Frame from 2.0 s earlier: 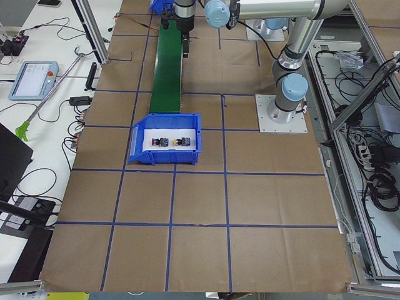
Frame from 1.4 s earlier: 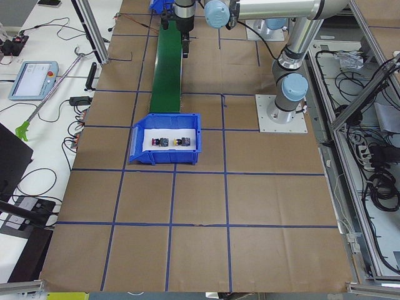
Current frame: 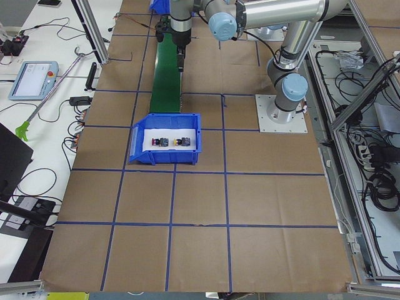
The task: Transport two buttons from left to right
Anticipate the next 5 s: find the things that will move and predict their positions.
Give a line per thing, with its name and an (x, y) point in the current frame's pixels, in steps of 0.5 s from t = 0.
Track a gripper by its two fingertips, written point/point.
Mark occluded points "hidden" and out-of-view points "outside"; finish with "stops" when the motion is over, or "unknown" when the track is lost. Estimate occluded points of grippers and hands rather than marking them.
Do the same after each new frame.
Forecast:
yellow-capped push button: (182, 142) (182, 142) (182, 142) (182, 142) (182, 142) (182, 142) (182, 142) (181, 142) (176, 132) (171, 122) (167, 105)
robot's left gripper: (181, 77)/(182, 63) (185, 109)/(186, 93) (184, 126)/(185, 109) (183, 137)/(184, 121) (183, 144)/(183, 129) (184, 147)/(184, 132) (183, 148)/(184, 133) (182, 145)/(183, 139) (177, 141)/(177, 134) (173, 127)/(173, 119) (165, 108)/(167, 101)

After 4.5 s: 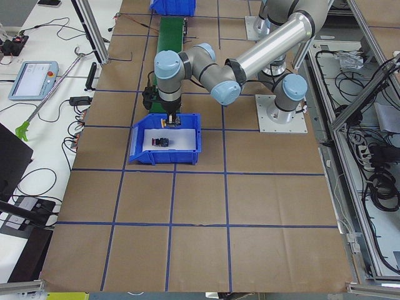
yellow-capped push button: (171, 122) (167, 105) (164, 89) (162, 82) (163, 87) (163, 91) (163, 88) (164, 86) (164, 82) (164, 79) (165, 76)
robot's left gripper: (173, 127)/(173, 119) (165, 108)/(167, 101) (164, 86)/(165, 80) (163, 91)/(165, 85) (164, 96)/(166, 90) (159, 94)/(163, 82) (156, 79)/(160, 66) (155, 77)/(159, 63) (153, 101)/(157, 86) (155, 128)/(158, 111) (153, 139)/(157, 123)

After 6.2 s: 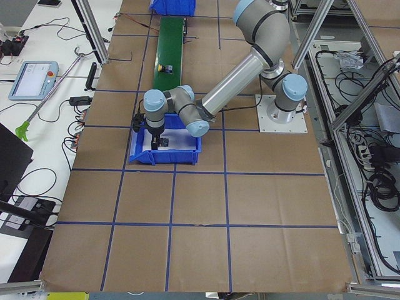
red-capped push button: (160, 142) (159, 140) (159, 137) (155, 123) (152, 103) (152, 88) (156, 88) (161, 88) (164, 90) (166, 94) (166, 95)
robot's left gripper: (156, 149)/(159, 134) (158, 146)/(159, 138) (156, 141)/(157, 135) (152, 128)/(153, 121) (150, 114)/(151, 107) (149, 88)/(151, 83) (155, 82)/(156, 77) (160, 89)/(160, 83) (161, 96)/(162, 91) (163, 98)/(164, 93) (161, 99)/(162, 91)
robot's right gripper: outside outside (185, 3)/outside (179, 8)/(180, 0) (174, 13)/(175, 6) (171, 16)/(173, 9) (170, 18)/(171, 11) (170, 20)/(171, 13) (169, 22)/(170, 15) (168, 25)/(169, 19) (168, 29)/(170, 24)

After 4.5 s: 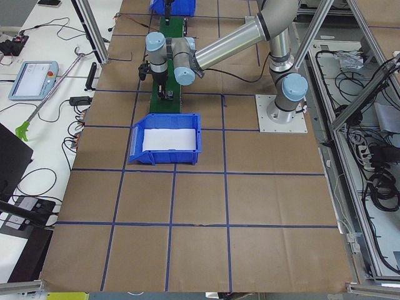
red-capped push button: (166, 94) (166, 95) (166, 92) (166, 89) (167, 86) (167, 83) (167, 80) (167, 77) (168, 74) (168, 71) (168, 69)
robot's left gripper: (163, 98)/(164, 93) (161, 99)/(162, 91) (160, 86)/(162, 73) (174, 64)/(174, 52) (180, 59)/(180, 46) stops
robot's right gripper: (168, 25)/(169, 19) (169, 29)/(170, 24) (168, 32)/(170, 27) (168, 33)/(170, 27) (168, 33)/(170, 27) (169, 34)/(171, 26) (170, 33)/(171, 27) (169, 25)/(170, 21) outside outside outside

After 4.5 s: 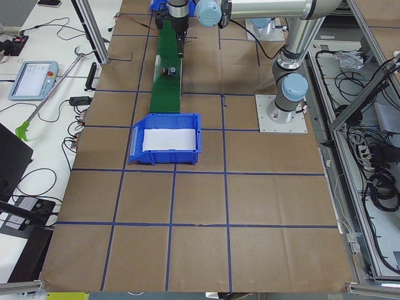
red-capped push button: (168, 71) (168, 69) (169, 66) (169, 63) (169, 61) (169, 59) (170, 56) (170, 53) (170, 50) (170, 48) (170, 46)
robot's right gripper: outside outside outside (184, 3)/(185, 0) (184, 3)/outside outside outside outside outside (171, 3)/outside (171, 10)/(172, 2)

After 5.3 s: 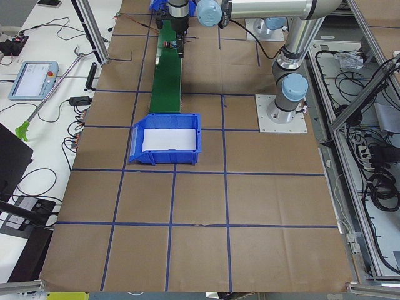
red-capped push button: (171, 44) (171, 42) (171, 40) (171, 38) (171, 35) (171, 33) (171, 32) hidden hidden hidden hidden
robot's right gripper: (172, 13)/(173, 5) (172, 19)/(173, 11) (170, 23)/(172, 16) (169, 26)/(172, 19) (170, 31)/(172, 24) (171, 36)/(173, 29) (171, 33)/(172, 29) (171, 10)/(173, 6) outside outside outside

